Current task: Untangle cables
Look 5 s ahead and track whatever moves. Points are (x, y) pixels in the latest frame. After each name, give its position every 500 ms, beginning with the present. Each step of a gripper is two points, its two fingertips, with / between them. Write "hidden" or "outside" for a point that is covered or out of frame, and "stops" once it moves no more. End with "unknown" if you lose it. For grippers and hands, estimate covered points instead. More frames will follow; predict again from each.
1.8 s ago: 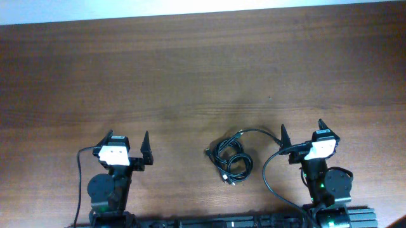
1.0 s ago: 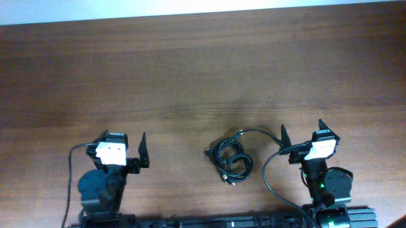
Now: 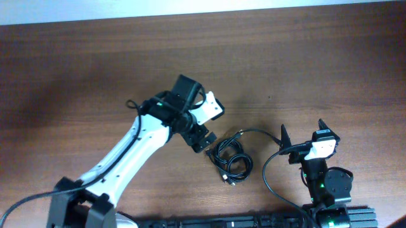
tangled black cable bundle: (233, 157) (233, 157) (233, 157) (233, 157) (236, 141) (239, 113) (242, 73) (241, 68) (222, 61) (210, 60) (199, 62)
robot's left gripper: (195, 118)/(212, 142) (215, 126)/(235, 147) (209, 138)/(228, 153) (207, 137)/(226, 153) (218, 145)/(218, 145) (215, 88)/(216, 88) (211, 66)/(212, 66) (213, 65)/(213, 65) (196, 64)/(196, 64) (192, 76)/(192, 76) (176, 75)/(177, 75)
robot's right gripper: (284, 125)/(317, 120) (284, 125)/(317, 120) (284, 125)/(317, 120) (284, 125)/(317, 120) (284, 125)/(317, 120) (284, 125)/(317, 120) (280, 123)/(314, 115) (281, 120)/(313, 110) (270, 103)/(299, 94) (265, 108)/(293, 96) (265, 107)/(292, 96)

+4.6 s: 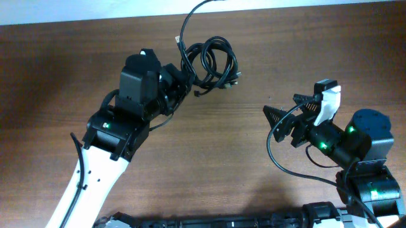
tangled black cable bundle: (209, 60) (197, 62) (213, 77) (216, 97) (226, 104) (241, 113) (248, 99) (245, 103) (237, 109) (225, 103) (233, 106)
robot's left gripper: (191, 76)/(192, 76) (176, 75)/(176, 75) (191, 74)/(192, 74) (197, 69)/(197, 70) (229, 85)/(229, 86) (248, 95)/(248, 95) (238, 57)/(246, 99) (197, 56)/(220, 92) (199, 53)/(225, 88) (159, 54)/(194, 73) (140, 65)/(178, 73)
robot's right gripper: (265, 107)/(293, 96) (265, 107)/(292, 96) (259, 113)/(283, 96) (259, 111)/(283, 92) (252, 113)/(268, 93) (249, 119)/(254, 104) (255, 102)/(255, 101) (255, 99)/(255, 98) (251, 120)/(251, 120) (251, 120)/(251, 120) (253, 105)/(253, 104)

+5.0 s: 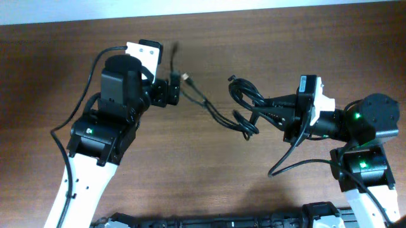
tangled black cable bundle: (233, 106) (236, 96) (239, 87) (239, 88) (234, 90) (229, 92) (226, 94) (229, 95) (241, 97) (245, 96) (247, 96)
robot's left gripper: (140, 65)/(178, 73) (190, 71)/(216, 91) (213, 71)/(229, 77) (249, 73)/(259, 74) (261, 75)/(261, 75) (227, 76)/(228, 76) (234, 79)/(234, 79) (233, 78)/(234, 78) (240, 82)/(240, 82) (244, 84)/(244, 84) (249, 82)/(249, 82)
robot's right gripper: (253, 105)/(253, 104) (256, 95)/(256, 95) (263, 82)/(263, 82) (263, 82)/(263, 82) (261, 84)/(261, 83) (259, 85)/(279, 66) (251, 92)/(258, 80) (258, 82)/(258, 82) (266, 78)/(266, 78) (269, 71)/(269, 71) (270, 70)/(270, 70)

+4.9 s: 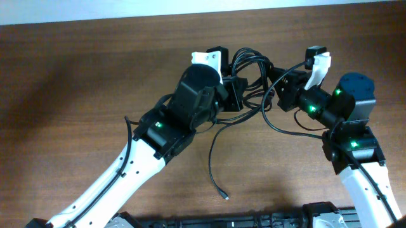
tangled black cable bundle: (246, 95) (252, 98) (252, 99) (252, 100) (252, 101) (246, 91) (240, 80) (235, 73) (234, 82) (234, 91) (236, 94)
robot's left gripper: (246, 82)/(246, 82) (254, 83)/(254, 83) (256, 83)/(256, 83) (258, 85)/(258, 85) (255, 93)/(255, 93) (223, 86)/(223, 86) (189, 70)/(189, 70) (221, 76)/(221, 76) (206, 78)/(206, 78) (157, 79)/(198, 83) (201, 85)/(234, 109)
robot's right gripper: (269, 71)/(270, 71) (271, 70)/(271, 70) (264, 74)/(268, 72) (259, 69)/(267, 65) (264, 66)/(274, 63) (282, 64)/(293, 63) (264, 77)/(273, 72) (253, 92)/(264, 70) (257, 83)/(257, 83) stops

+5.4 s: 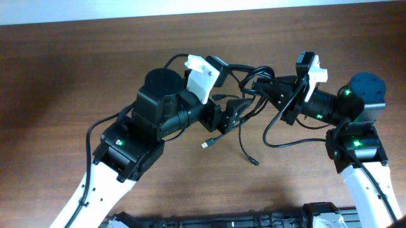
tangled black cable bundle: (237, 95) (241, 100) (238, 103) (234, 104) (243, 107) (249, 108) (249, 107) (245, 105) (234, 105) stops
robot's left gripper: (222, 78)/(250, 101) (228, 77)/(252, 95) (229, 86)/(230, 86) (227, 86)/(228, 86) (242, 94)/(243, 94) (248, 98)/(248, 98) (247, 98)/(247, 98) (247, 98)/(247, 98) (242, 104)/(242, 104) (228, 96)/(228, 96) (234, 99)/(234, 99)
robot's right gripper: (257, 83)/(257, 83) (253, 94)/(253, 94) (250, 98)/(263, 72) (255, 81)/(277, 63) (258, 80)/(284, 57) (258, 74)/(286, 56) (257, 71)/(284, 55) (256, 70)/(280, 47) (258, 67)/(281, 47) (251, 88)/(268, 57) (253, 87)/(258, 75)

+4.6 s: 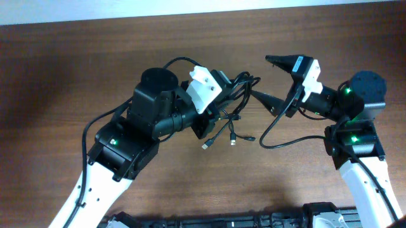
tangled black cable bundle: (233, 103) (234, 102) (234, 101) (235, 99) (239, 98) (244, 98) (242, 95) (236, 95) (238, 98) (229, 98) (216, 97)
robot's left gripper: (230, 99)/(231, 99) (234, 99)/(234, 99) (223, 84)/(223, 84) (228, 89)/(229, 90) (239, 91)/(239, 91) (241, 87)/(241, 87) (241, 85)/(241, 85) (232, 84)/(233, 84) (236, 86)/(236, 86) (244, 91)/(244, 91) (230, 90)/(230, 90)
robot's right gripper: (251, 90)/(265, 60) (255, 83)/(256, 80) (259, 73)/(259, 73) (251, 90)/(264, 61) (256, 79)/(260, 69) (260, 71)/(260, 71) (261, 71)/(261, 71) (267, 66)/(279, 55) (238, 89)/(251, 64) (247, 72)/(251, 65) (245, 74)/(245, 73)

